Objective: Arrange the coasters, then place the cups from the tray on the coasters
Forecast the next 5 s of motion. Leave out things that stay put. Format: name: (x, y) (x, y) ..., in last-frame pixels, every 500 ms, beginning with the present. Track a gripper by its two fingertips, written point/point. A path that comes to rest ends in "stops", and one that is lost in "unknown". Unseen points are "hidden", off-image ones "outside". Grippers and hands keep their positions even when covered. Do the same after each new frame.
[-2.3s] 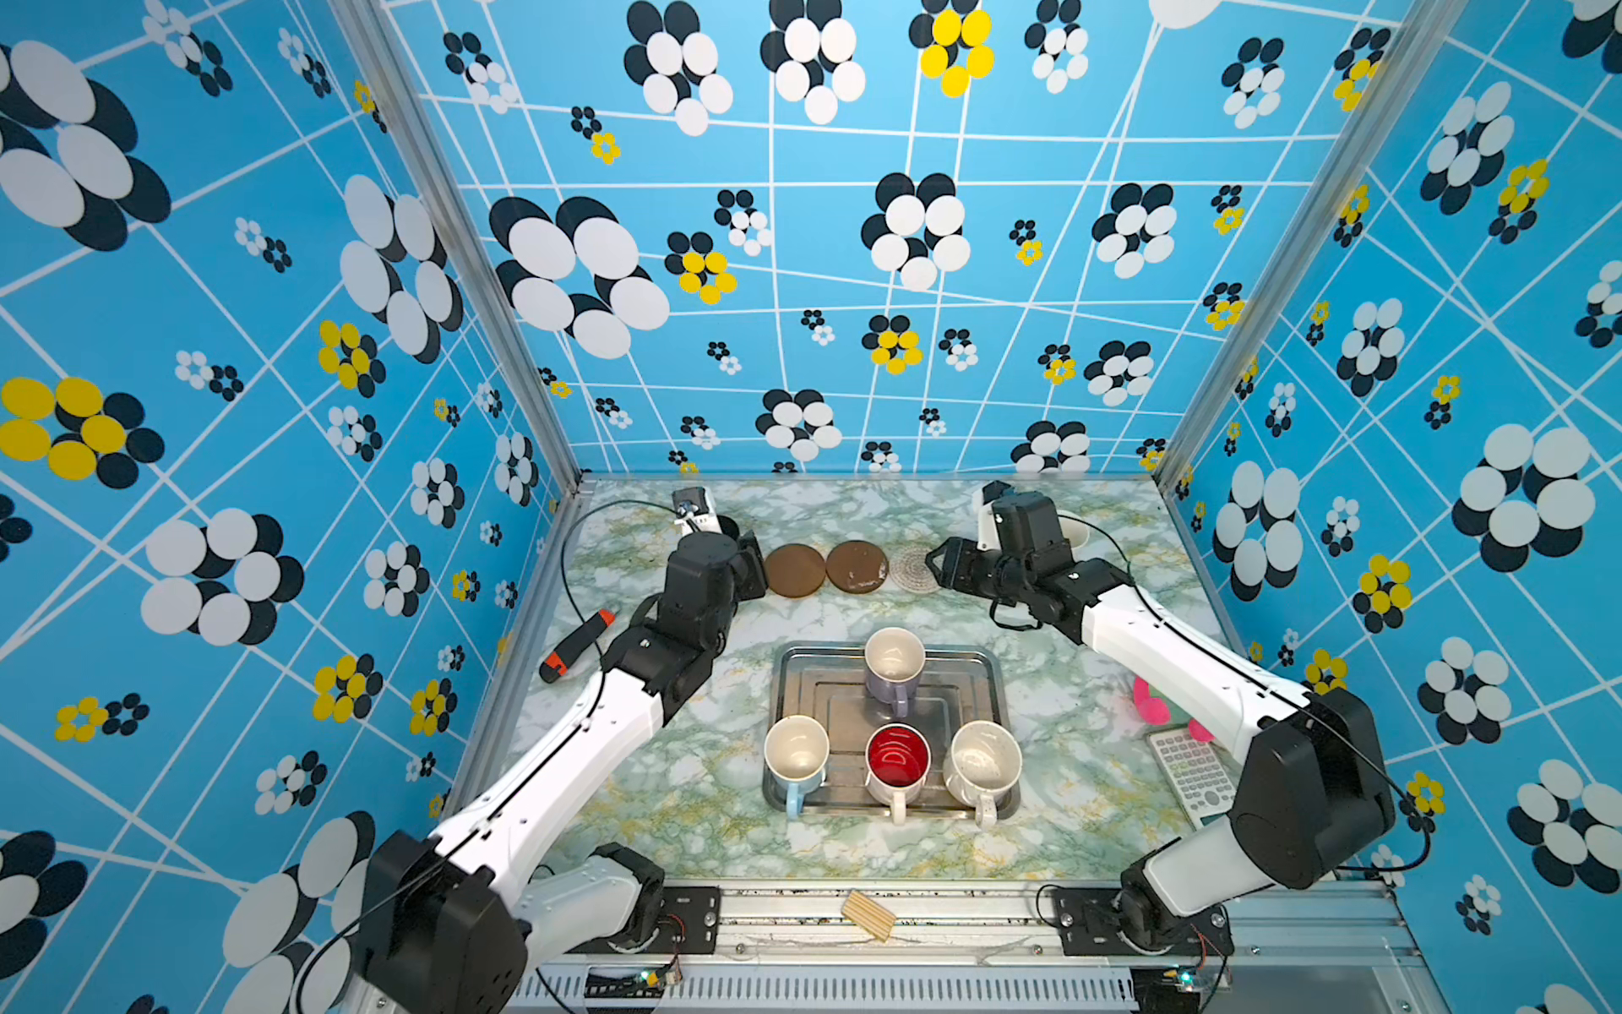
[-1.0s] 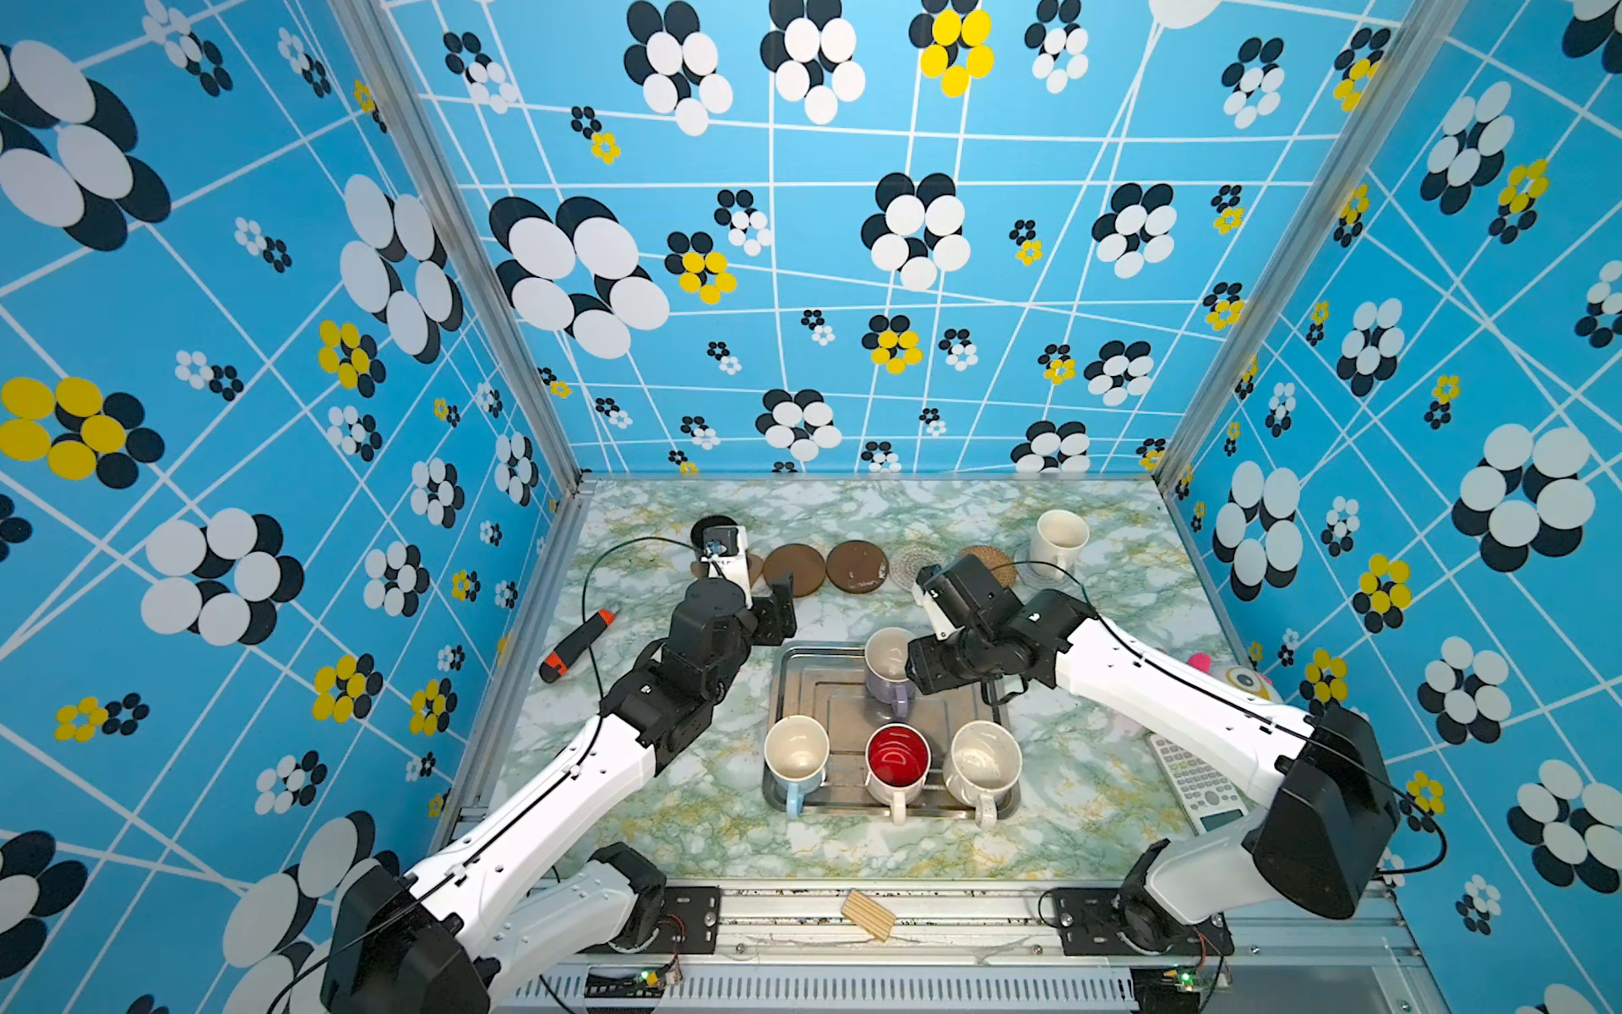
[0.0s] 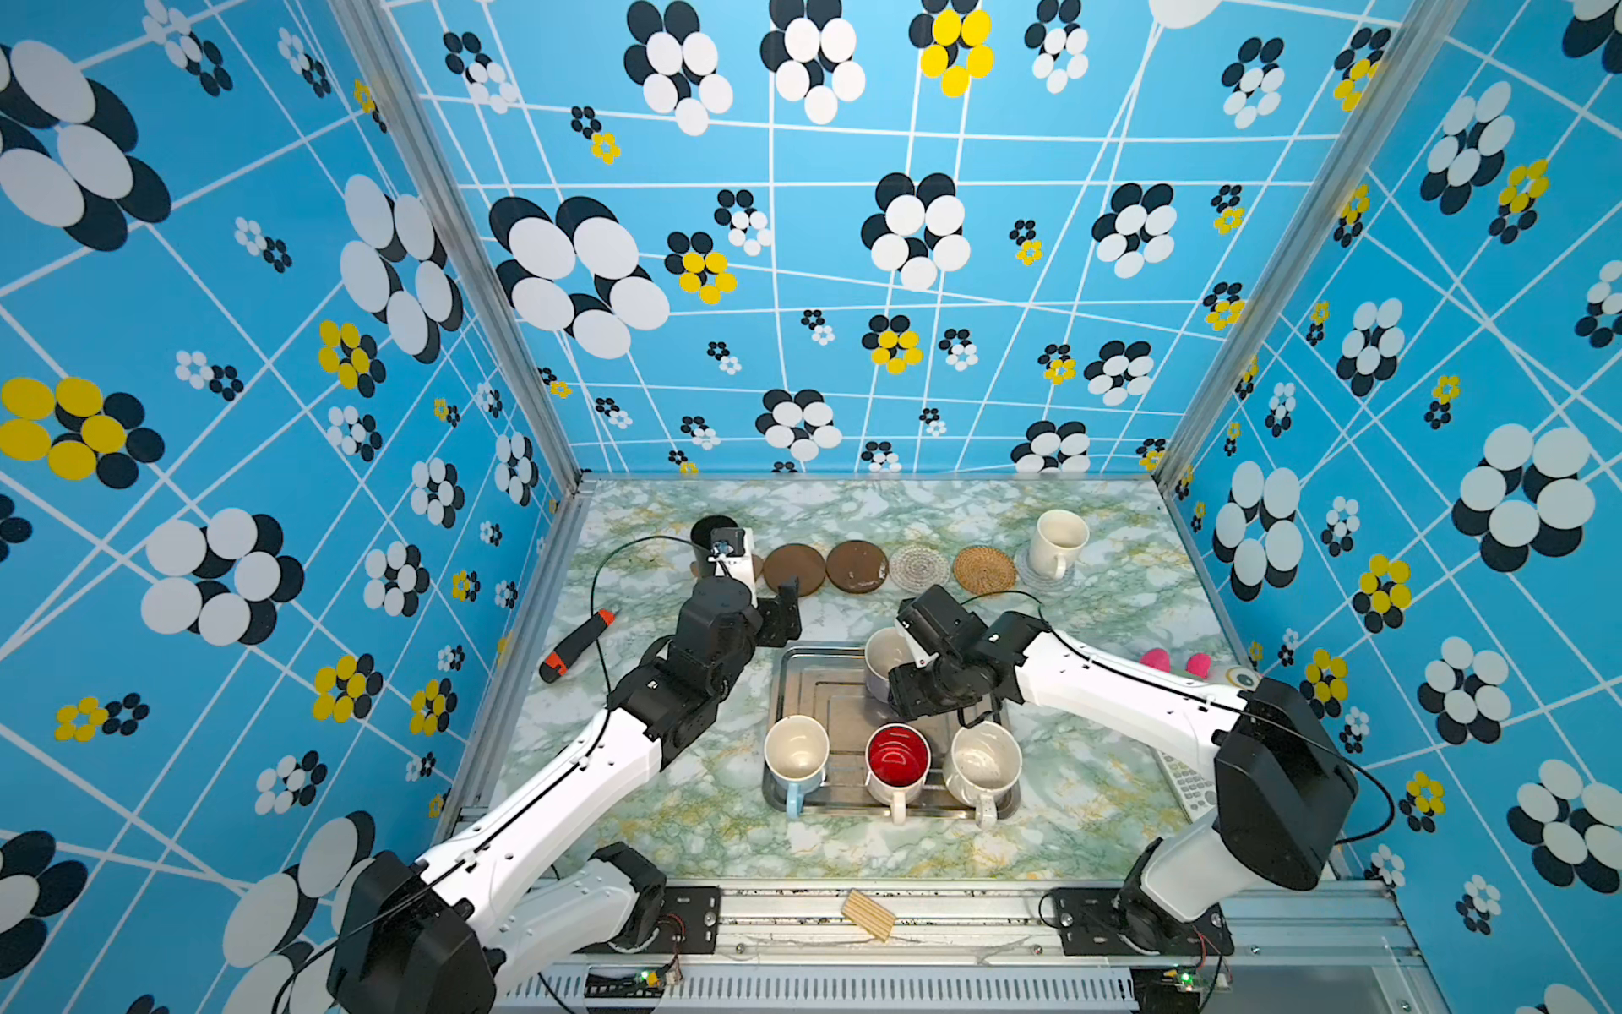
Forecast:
lavender mug: (895, 669) (895, 669) (895, 669) (894, 669) (892, 669) (893, 669) (898, 665) (905, 648) (942, 602) (979, 551) (992, 513)
right gripper: (892, 710)/(910, 682) (891, 709)/(912, 688) (890, 707)/(915, 695) (892, 706)/(910, 698) (895, 705)/(907, 700) (896, 705)/(909, 700) (900, 702)/(913, 697) (908, 686)/(921, 681) (943, 640)/(955, 635) (978, 588)/(990, 584) (987, 547)/(999, 544)

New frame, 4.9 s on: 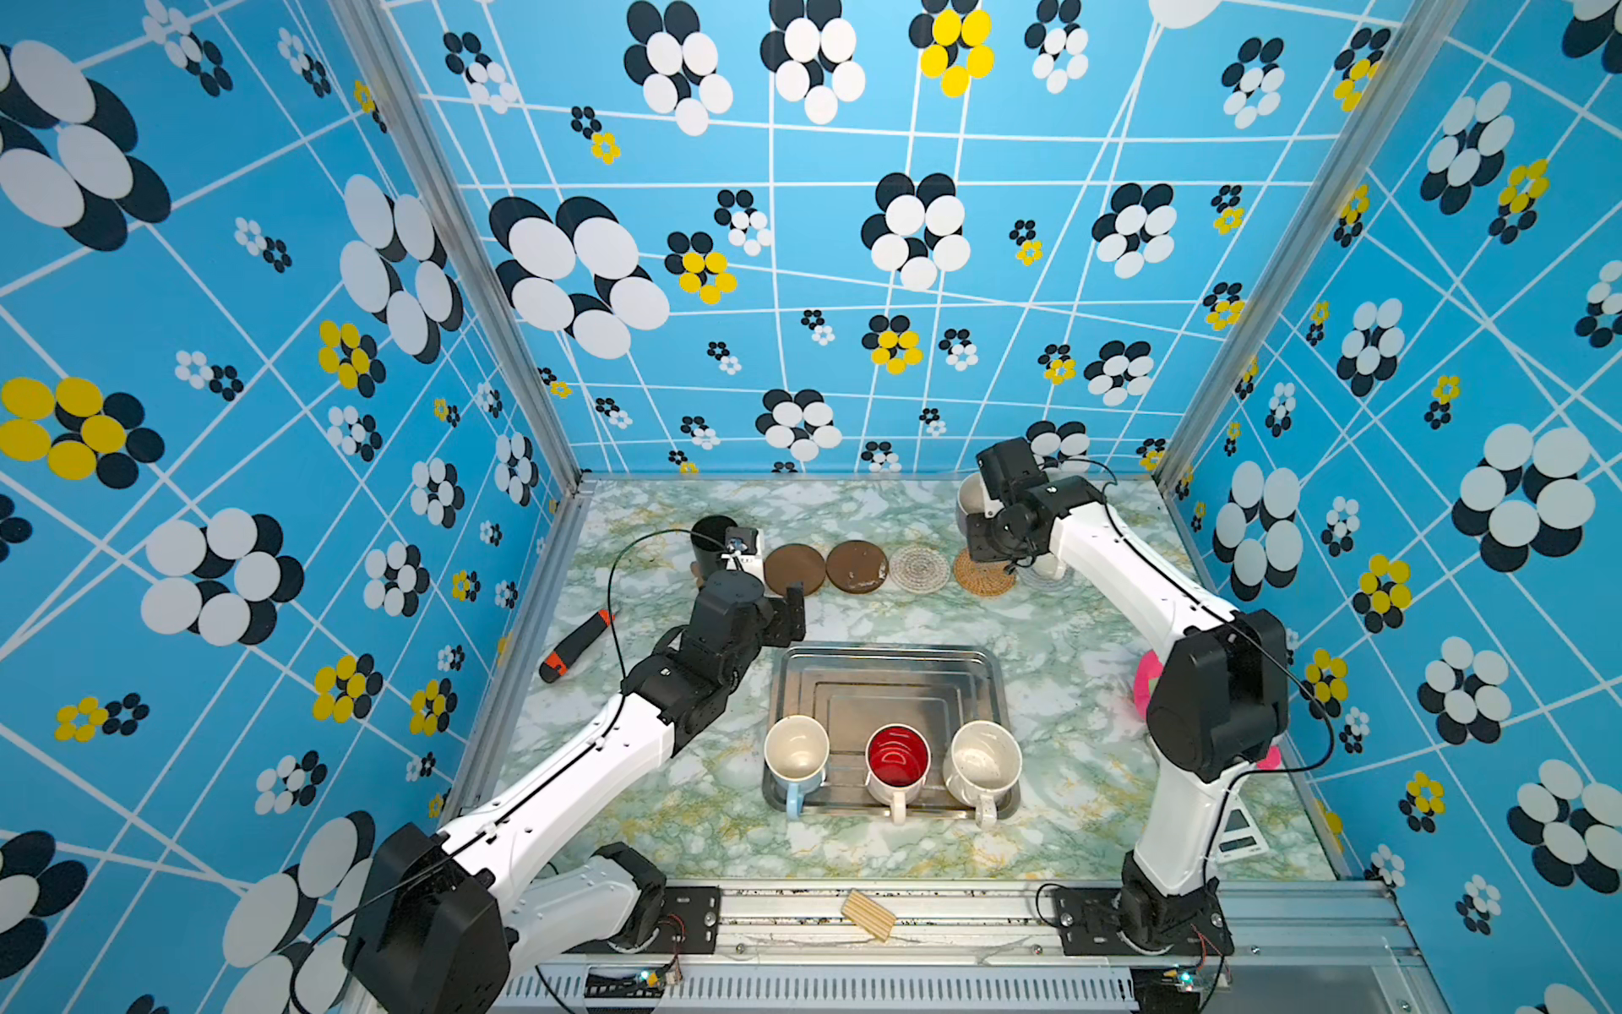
lavender mug: (991, 512) (993, 517) (993, 526) (993, 535) (993, 545) stops
right gripper: (986, 548)/(999, 545) (988, 547)/(1001, 545) (988, 557)/(1001, 554) (988, 563)/(1001, 560) (988, 573)/(1001, 570) stops

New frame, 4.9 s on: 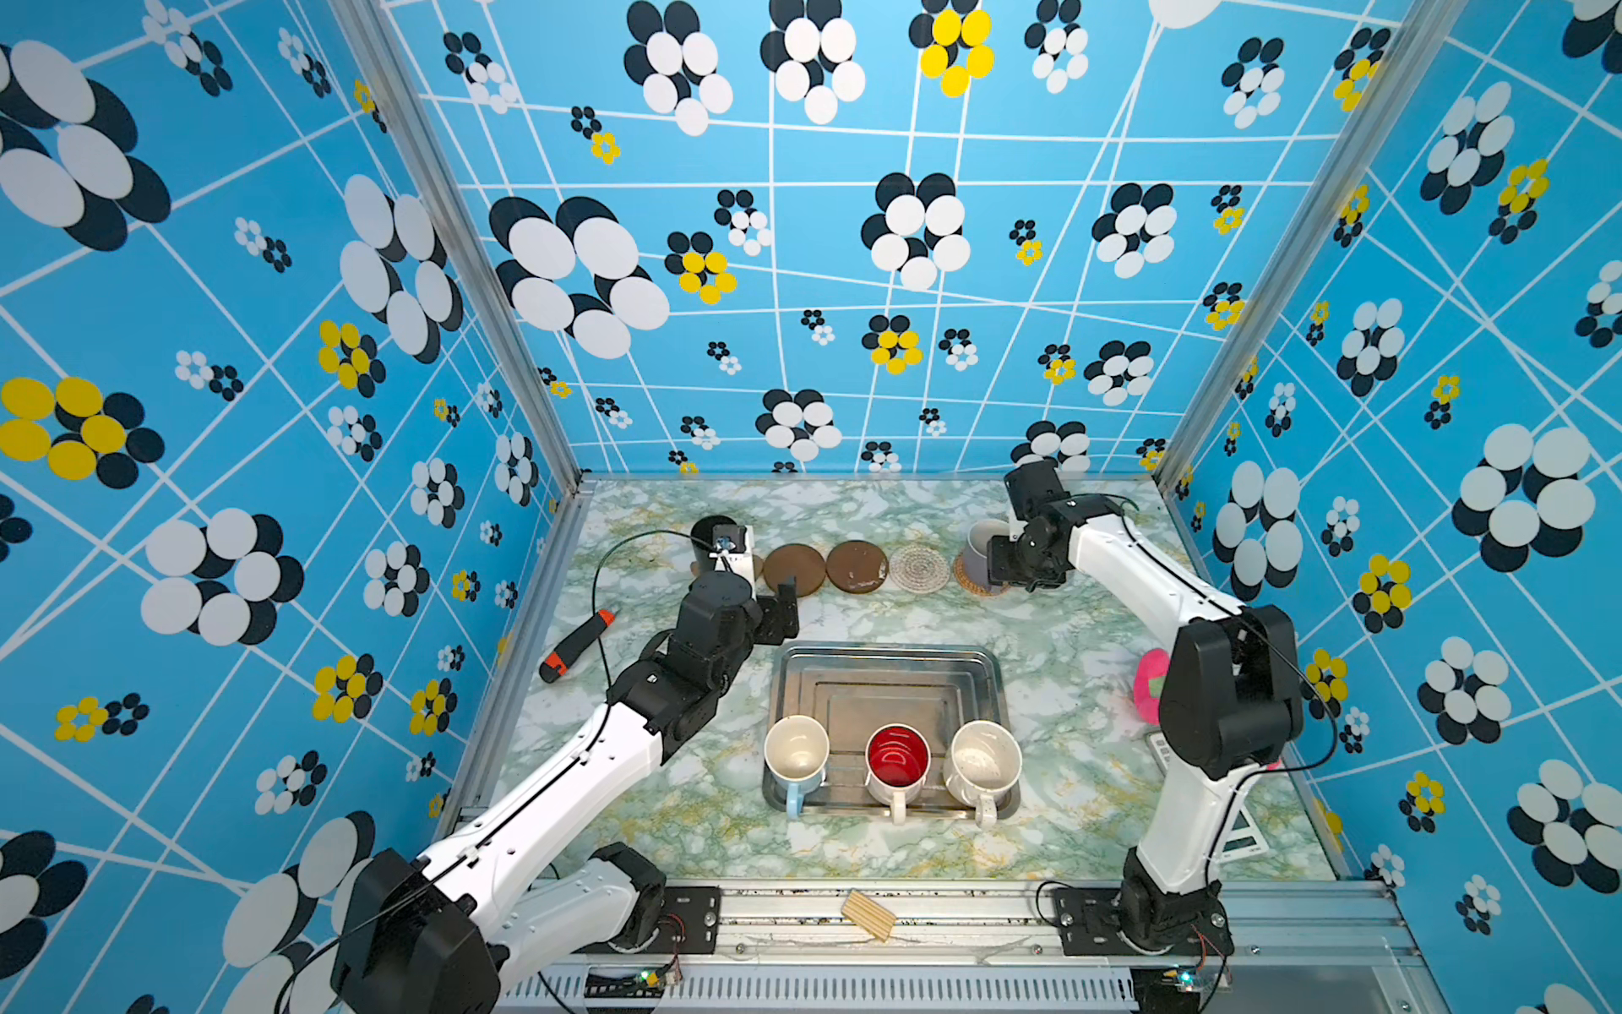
left gripper: (750, 588)/(793, 586) (750, 588)/(793, 586) (760, 581)/(803, 583) (781, 565)/(824, 575) (753, 603)/(796, 606) (748, 665)/(781, 665) (752, 732)/(782, 730) (763, 778)/(797, 776) (774, 801)/(811, 801) stops
right gripper: (988, 581)/(1006, 555) (986, 565)/(993, 532) (956, 555)/(961, 522) (953, 568)/(953, 535) (950, 568)/(950, 535) (944, 572)/(944, 541) (939, 575)/(939, 542) stops

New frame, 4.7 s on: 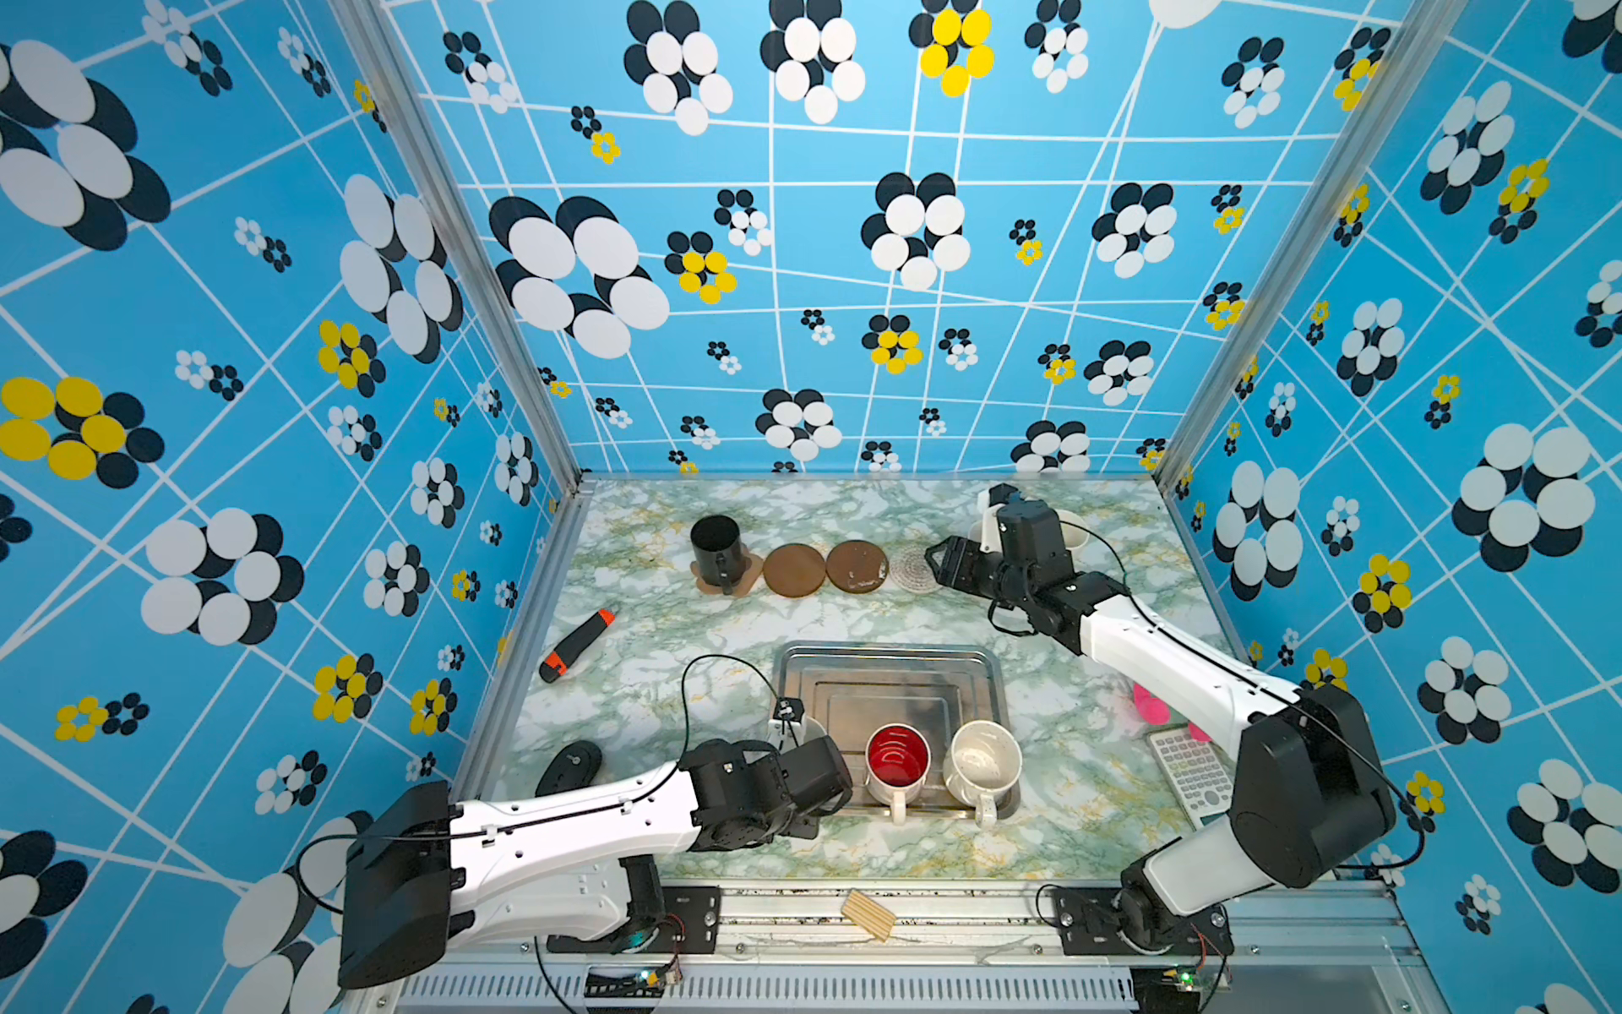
light blue mug: (796, 758) (798, 756) (798, 752) (799, 746) (801, 712) (801, 658) (801, 604) (801, 575) hidden hidden hidden
left gripper: (781, 801)/(814, 801) (788, 799)/(806, 799) (791, 796)/(803, 796) (791, 788)/(804, 788) (793, 753)/(806, 753) (794, 697)/(807, 697) (795, 641)/(808, 641) (795, 590)/(808, 590) (793, 553)/(806, 553) stops

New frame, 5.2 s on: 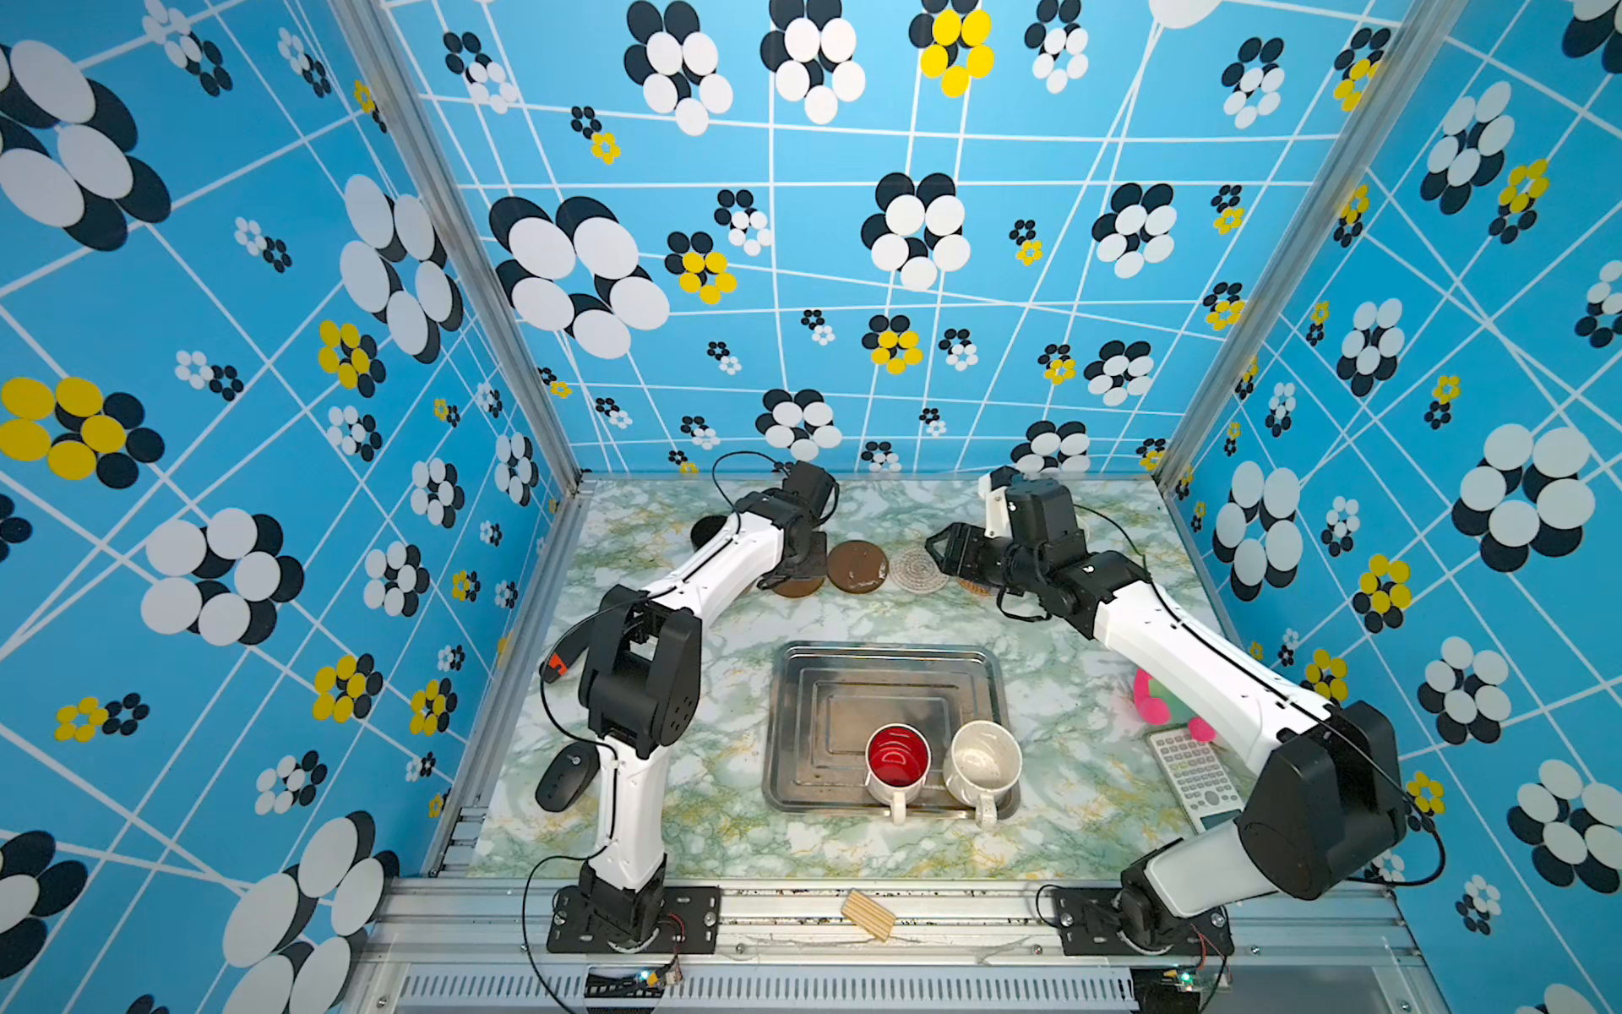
right gripper: (933, 565)/(933, 535) (933, 565)/(933, 535) (930, 568)/(930, 537) (930, 568)/(930, 537) (929, 571)/(929, 541) (928, 573)/(928, 542) (928, 573)/(928, 542) (928, 573)/(928, 542) (936, 605)/(936, 573) (966, 688)/(965, 651) (990, 761)/(989, 721)

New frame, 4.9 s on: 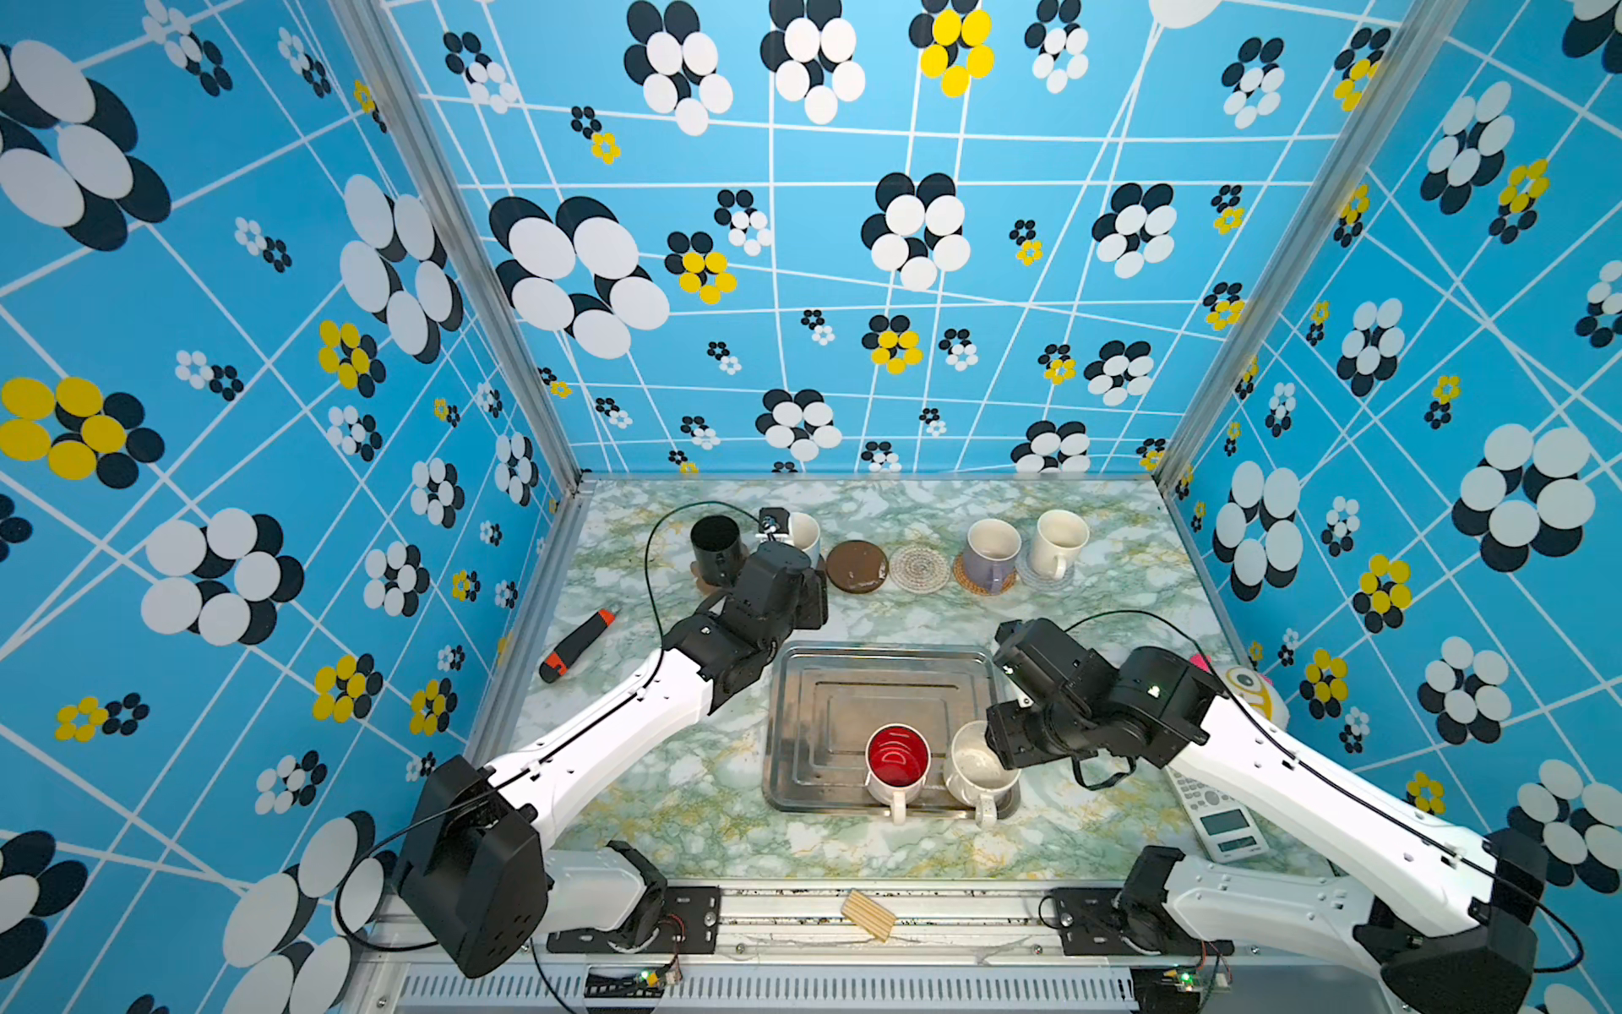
wide white mug: (983, 766) (983, 766) (983, 766) (983, 766) (983, 766) (983, 766) (983, 765) (983, 760) (983, 739) (980, 705) (971, 669)
right gripper: (991, 753)/(988, 712) (985, 795)/(992, 758) (975, 814)/(997, 788) (970, 814)/(1001, 801) (969, 811)/(1003, 807) (975, 811)/(997, 809) (981, 810)/(993, 810) (981, 806)/(993, 806) (982, 784)/(995, 784) (979, 752)/(991, 750) (969, 716)/(982, 714)

